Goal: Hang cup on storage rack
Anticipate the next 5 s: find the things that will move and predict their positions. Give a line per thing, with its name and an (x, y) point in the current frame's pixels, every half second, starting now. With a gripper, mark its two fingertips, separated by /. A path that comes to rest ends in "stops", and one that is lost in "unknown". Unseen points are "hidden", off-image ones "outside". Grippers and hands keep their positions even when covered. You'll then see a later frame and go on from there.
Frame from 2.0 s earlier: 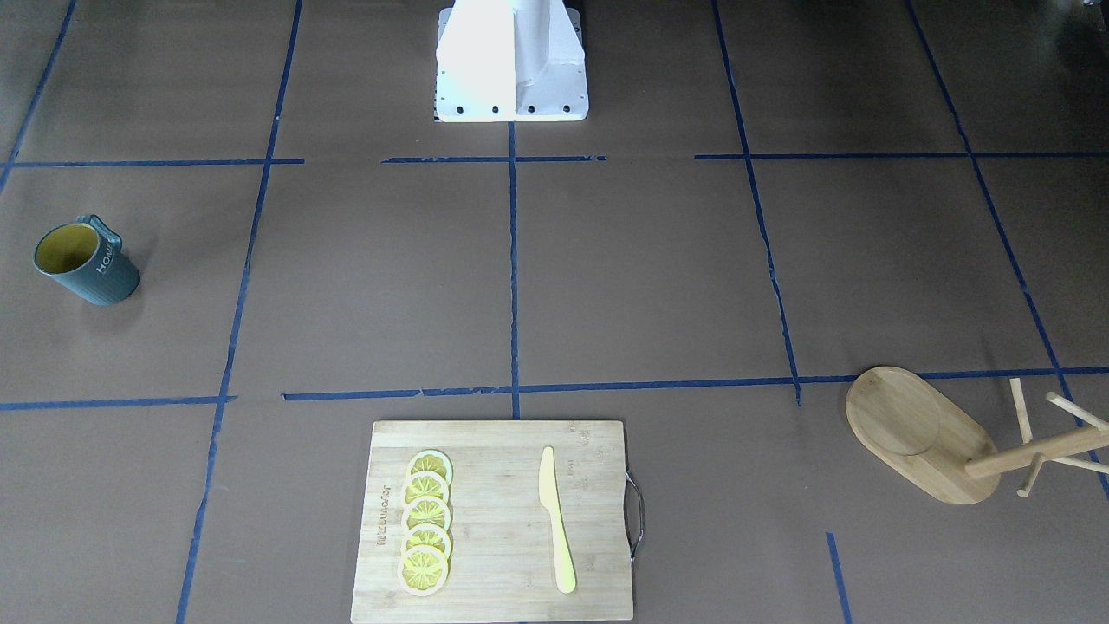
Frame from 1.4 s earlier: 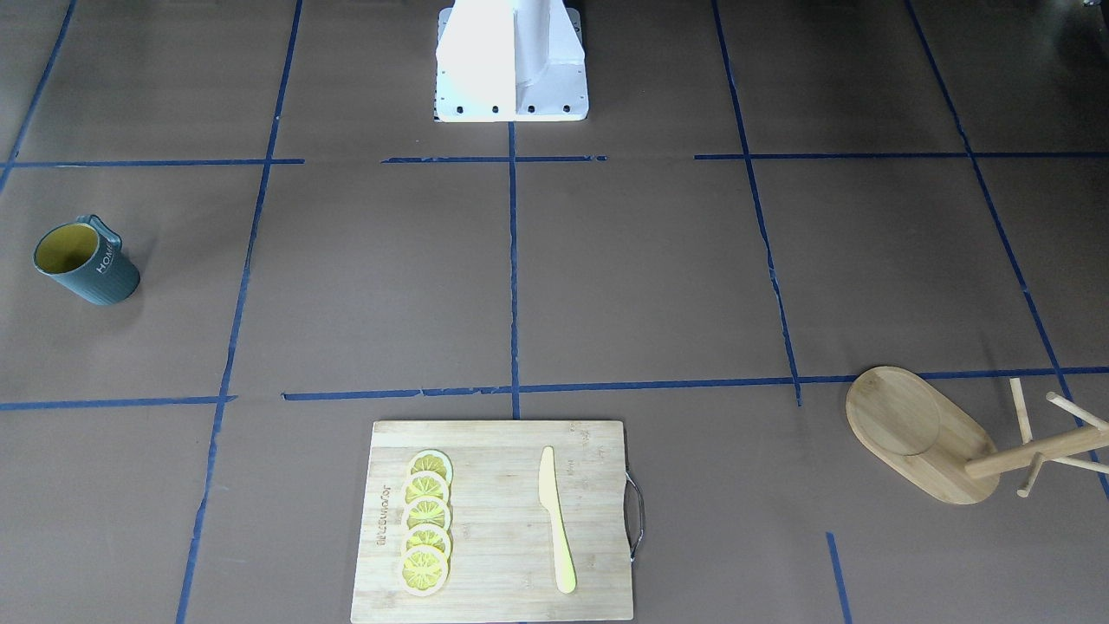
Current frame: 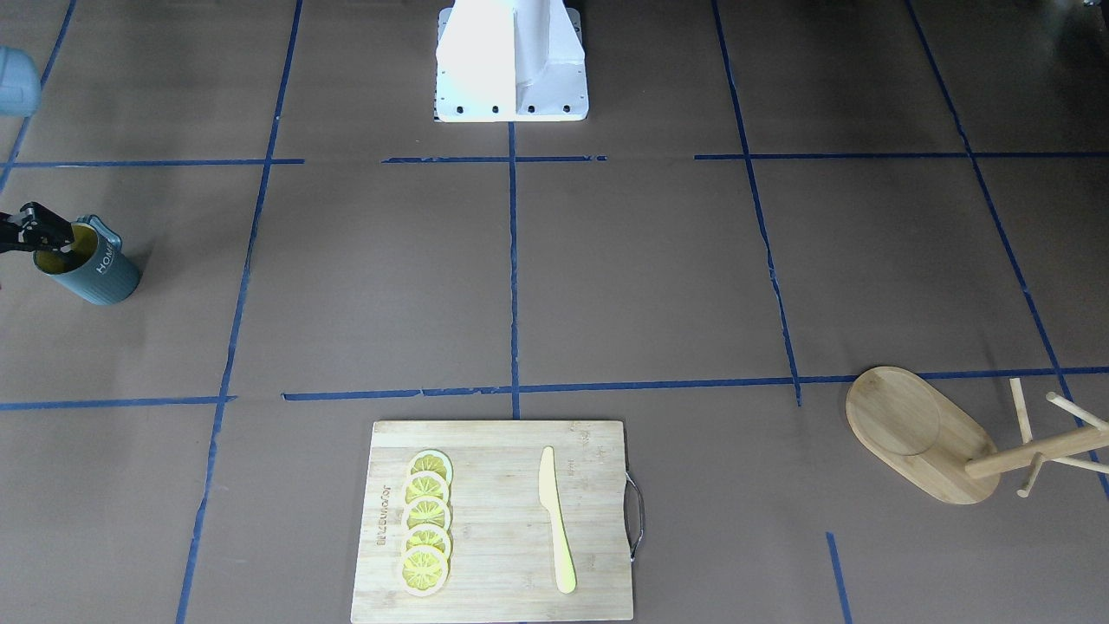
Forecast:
blue mug with yellow interior: (88, 262) (91, 262) (119, 266) (163, 274) (217, 279) (363, 266) (490, 255) (510, 258) stops
robot's right gripper: (77, 253)/(9, 276) (80, 262)/(46, 274) (70, 264)/(67, 266) (98, 264)/(95, 265) (220, 272)/(217, 273) (378, 244)/(375, 244) (470, 233)/(467, 232) (491, 236)/(488, 235) (506, 235)/(484, 228) (491, 236)/(429, 221) (333, 254)/(256, 251)

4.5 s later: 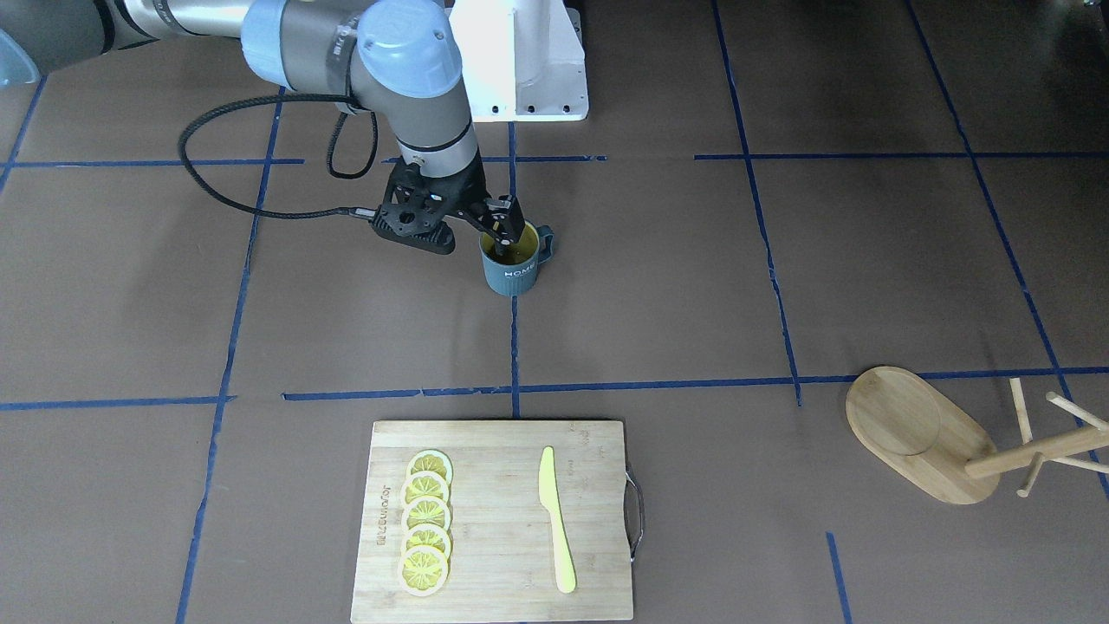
robot's left gripper: outside outside outside outside (1071, 271)/(1008, 233) (879, 278)/(828, 232) (690, 271)/(654, 220) (590, 268)/(565, 218) (567, 261)/(544, 214) (554, 261)/(529, 217) (541, 254)/(517, 214)
robot's right gripper: (498, 236)/(438, 221) (350, 250)/(275, 247) (91, 286)/(3, 301) outside outside stops

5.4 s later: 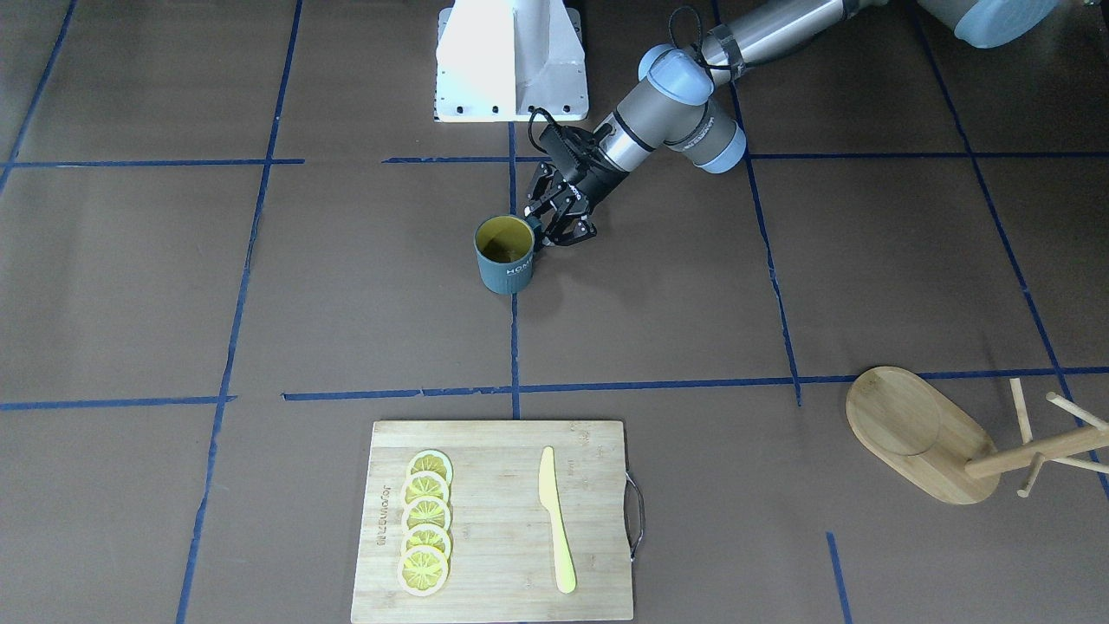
blue mug with yellow interior: (506, 253) (529, 272) (553, 290) (614, 315) (714, 345) (797, 352) (869, 353) (926, 360) (966, 358) (1005, 359) (1027, 381)
robot's left gripper: (534, 251)/(520, 226) (527, 243)/(521, 234) (538, 252)/(529, 242) (587, 284)/(577, 277) (698, 311)/(693, 309) (769, 312)/(771, 315) (843, 309)/(854, 314) (942, 320)/(958, 325) (980, 312)/(997, 315) (996, 320)/(1013, 324) (1014, 345)/(1032, 348)

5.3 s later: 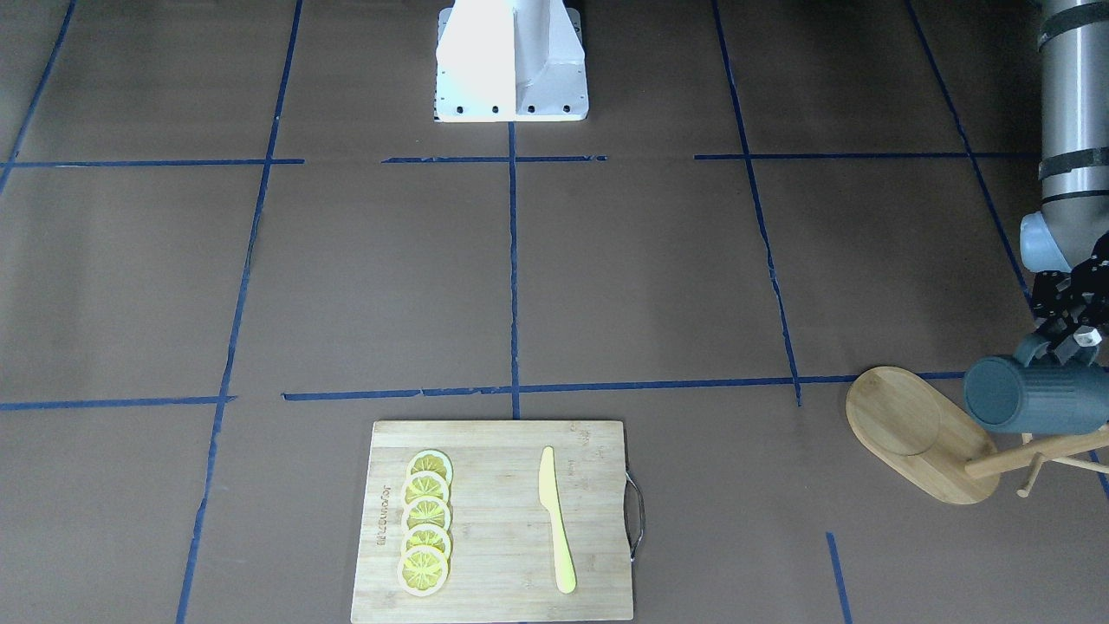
blue mug with yellow interior: (1040, 393) (1044, 405) (1048, 417) stops
robot's left gripper: (1021, 354)/(1039, 359) (1038, 366)/(1056, 372) (1037, 368)/(1068, 376) (1022, 352)/(1103, 372) (1031, 323)/(1104, 331) (1079, 326)/(1087, 311) (1091, 333)/(1068, 312) (1105, 347)/(1069, 328) outside outside outside

